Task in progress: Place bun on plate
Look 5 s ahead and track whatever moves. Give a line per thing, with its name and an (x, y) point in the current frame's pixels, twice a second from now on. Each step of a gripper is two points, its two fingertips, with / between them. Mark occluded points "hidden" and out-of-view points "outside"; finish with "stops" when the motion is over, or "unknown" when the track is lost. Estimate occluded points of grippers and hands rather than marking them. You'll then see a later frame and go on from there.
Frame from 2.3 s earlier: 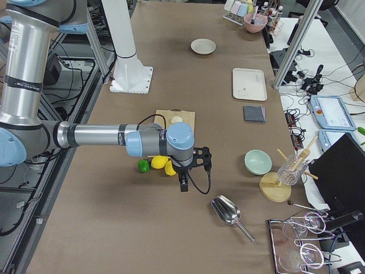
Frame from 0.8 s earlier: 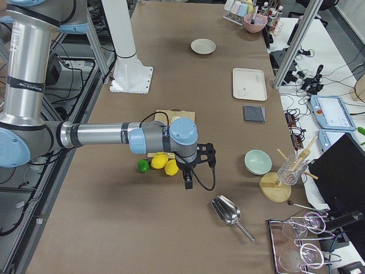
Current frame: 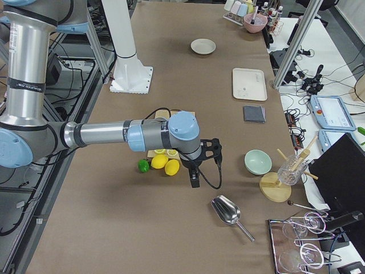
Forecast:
robot's left gripper: outside outside outside (213, 2)/(210, 6) (208, 17)/(207, 20) (206, 28)/(206, 30) (207, 36)/(207, 39) (207, 39)/(206, 41) (205, 40)/(205, 41) (203, 43)/(203, 44) (204, 44)/(204, 44)
robot's right gripper: (195, 163)/(197, 184) (194, 164)/(197, 184) (196, 160)/(198, 180) (200, 146)/(201, 165) (200, 143)/(200, 160) stops

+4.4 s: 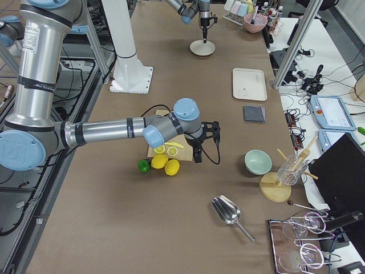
round cream plate: (202, 48) (205, 51) (208, 54) (205, 61) (199, 70) (193, 79) stops
robot's left gripper: (203, 43)/(203, 44) (203, 44)/(203, 44) (207, 46)/(207, 46) (205, 59)/(205, 59) (198, 67)/(198, 67) (193, 71)/(193, 71) (197, 63)/(197, 65) (207, 46)/(206, 50) (215, 27)/(213, 31) (215, 6)/(212, 11) (209, 5)/(206, 9)
robot's right gripper: (199, 143)/(200, 160) (199, 143)/(200, 160) (200, 142)/(200, 160) (200, 142)/(200, 159) (200, 142)/(200, 159) (201, 139)/(201, 157) (200, 132)/(199, 149) (196, 125)/(194, 140) (189, 115)/(186, 129) (181, 112)/(179, 125) (185, 111)/(182, 122)

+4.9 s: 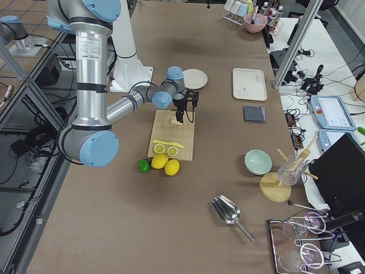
small pale bun: (177, 120) (177, 120) (177, 120) (177, 120) (180, 108) (183, 94) (185, 84) (187, 81) (189, 77) (190, 75) (190, 75)
robot's left gripper: (209, 5)/(206, 9) (208, 5)/(205, 9) (208, 5)/(205, 9) (208, 5)/(205, 9) (208, 5)/(205, 9) (206, 4)/(203, 9) (204, 3)/(202, 7) (204, 3)/(201, 7) (203, 3)/(201, 7) (203, 3)/(201, 7) outside/(198, 2)
robot's right gripper: (185, 111)/(182, 122) (182, 113)/(179, 124) (179, 116)/(177, 126) (179, 118)/(178, 123) (180, 114)/(179, 118) (184, 99)/(183, 103) (189, 80)/(187, 83) (191, 73)/(189, 77) (191, 70)/(188, 77) (200, 68)/(196, 76) (211, 76)/(208, 86)

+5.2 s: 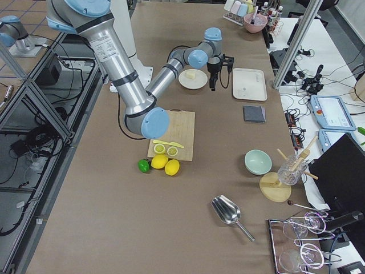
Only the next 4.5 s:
robot's right gripper: (216, 80)/(213, 91) (223, 93)/(223, 105) (219, 118)/(221, 131) (198, 151)/(200, 167) (187, 166)/(187, 183) (185, 169)/(184, 187) (177, 177)/(175, 196) stops

